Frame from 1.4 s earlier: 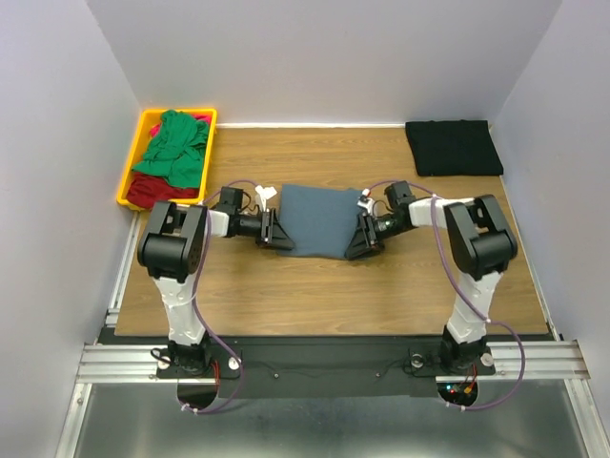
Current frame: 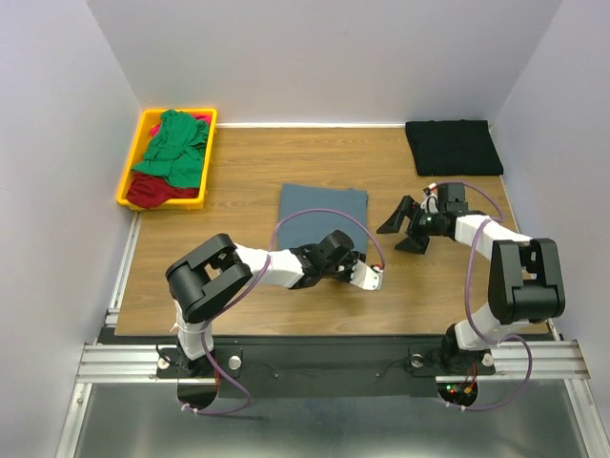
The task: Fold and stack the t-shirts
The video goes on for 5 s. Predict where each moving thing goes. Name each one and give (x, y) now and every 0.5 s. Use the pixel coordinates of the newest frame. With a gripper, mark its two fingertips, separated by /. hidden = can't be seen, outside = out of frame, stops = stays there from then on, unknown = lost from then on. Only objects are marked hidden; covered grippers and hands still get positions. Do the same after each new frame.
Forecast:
folded blue-gray t-shirt: (322, 221) (324, 218) (330, 220) (333, 222) (333, 222) (350, 209) (373, 183) (394, 156) (407, 141) (417, 133) (427, 126)
robot's left gripper: (350, 256)/(349, 265) (361, 243)/(361, 243) (373, 235)/(373, 235) (375, 237)/(375, 237) (377, 235)/(377, 235) (345, 205)/(349, 217) (303, 199)/(318, 225) (291, 207)/(309, 232) (290, 209)/(308, 234) stops
robot's right gripper: (377, 231)/(394, 246) (373, 225)/(387, 242) (373, 212)/(380, 231) (368, 207)/(372, 218) (366, 205)/(368, 209) (373, 192)/(373, 192) (391, 154)/(391, 154) (415, 121)/(415, 121) (424, 105)/(424, 105) (432, 97)/(432, 97) (440, 94)/(440, 94)

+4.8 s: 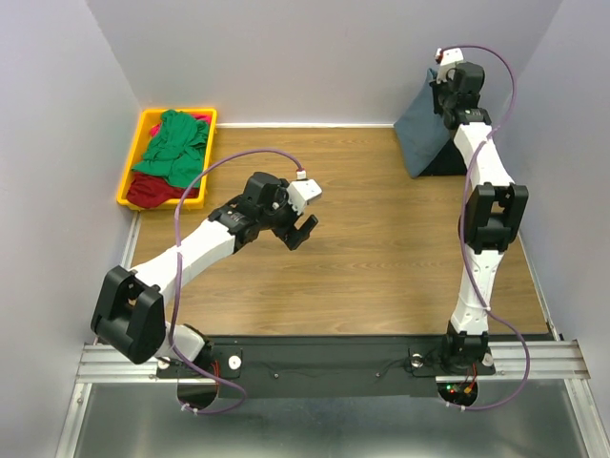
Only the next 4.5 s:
folded blue-gray t-shirt: (425, 128) (429, 122) (438, 125) (445, 132) (450, 141) (452, 142) stops
robot's left gripper: (291, 212)/(309, 236) (292, 211)/(309, 235) (293, 209)/(311, 233) (293, 208)/(311, 232) (292, 212)/(310, 236) (292, 215)/(309, 239) (291, 215)/(309, 239) (281, 206)/(301, 227) (260, 186)/(284, 199) (235, 214)/(260, 227)
robot's right gripper: (438, 95)/(438, 95) (443, 88)/(443, 88) (457, 90)/(457, 90) (470, 116)/(470, 116) (476, 120)/(477, 120) (479, 121)/(479, 121) (477, 123)/(498, 115) (477, 106)/(509, 100) (448, 149)/(476, 147) (431, 231)/(459, 229)

